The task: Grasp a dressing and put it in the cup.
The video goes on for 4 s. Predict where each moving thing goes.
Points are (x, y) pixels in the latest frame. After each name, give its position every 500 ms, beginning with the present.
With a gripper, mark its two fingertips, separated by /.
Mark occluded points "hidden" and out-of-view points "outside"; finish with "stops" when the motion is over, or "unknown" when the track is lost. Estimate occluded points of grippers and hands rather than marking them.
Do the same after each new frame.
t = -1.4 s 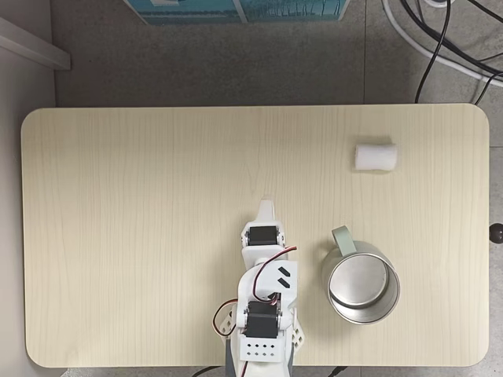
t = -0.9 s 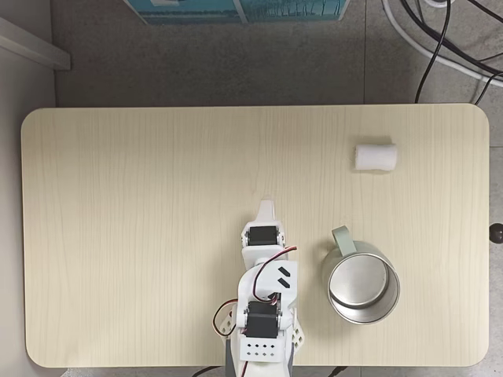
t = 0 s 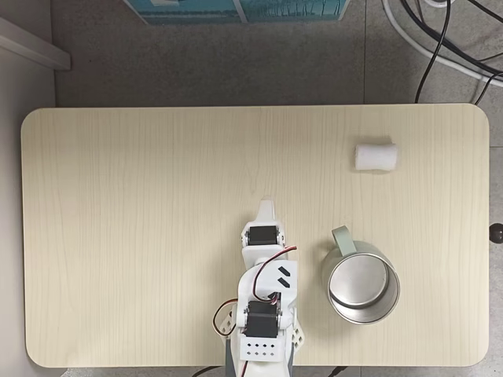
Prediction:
white robot gripper: (267, 200)/(267, 196) (266, 203)/(266, 199) (288, 220)/(289, 212) (358, 169)/(354, 181) (378, 138)/(371, 175) (378, 146)/(374, 171) (378, 157)/(375, 175) (369, 203)/(367, 219) (351, 280)/(351, 295)

